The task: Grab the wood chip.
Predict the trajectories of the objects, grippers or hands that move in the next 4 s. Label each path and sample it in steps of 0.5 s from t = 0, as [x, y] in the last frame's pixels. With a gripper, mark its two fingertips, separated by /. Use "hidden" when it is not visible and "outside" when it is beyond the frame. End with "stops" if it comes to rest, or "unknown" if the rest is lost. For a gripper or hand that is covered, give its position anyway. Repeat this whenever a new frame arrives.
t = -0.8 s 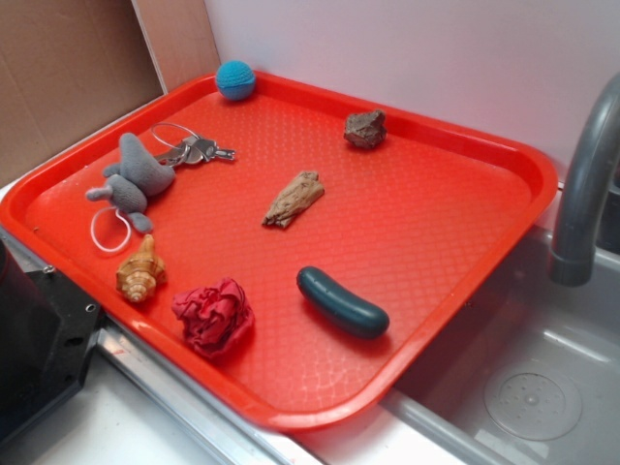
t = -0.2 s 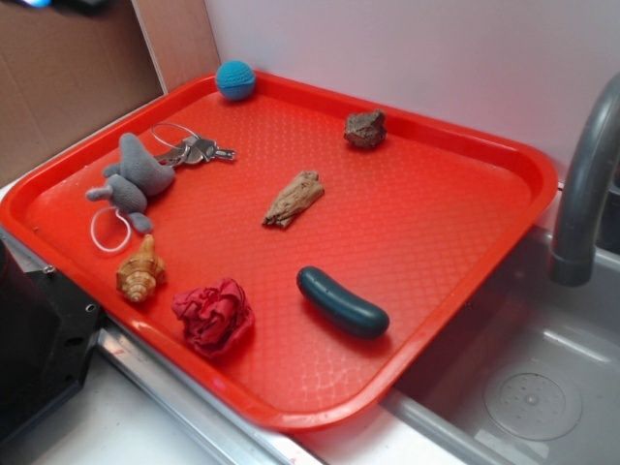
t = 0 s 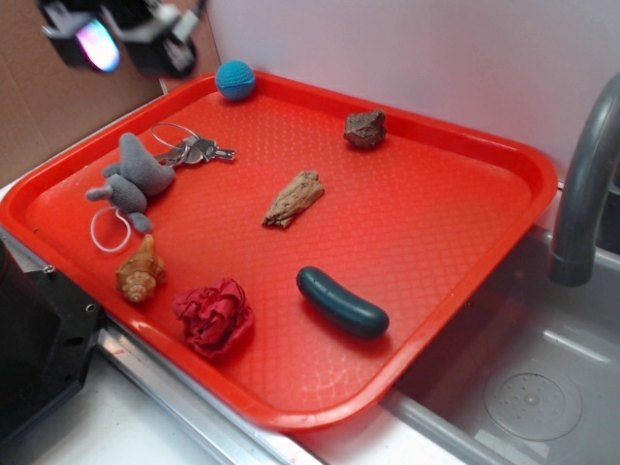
brown wood chip: [294, 200] [294, 200] [308, 196] [316, 194] [285, 208] [270, 216] [270, 217] [262, 221] [249, 228]
robot's right gripper: [118, 72]/[181, 75] [215, 146]/[281, 155] [281, 196]/[344, 220] [316, 172]/[373, 191] [300, 187]/[332, 199] [251, 157]/[310, 171] [219, 182]/[280, 198] [246, 210]/[306, 226] [269, 229]/[311, 241]

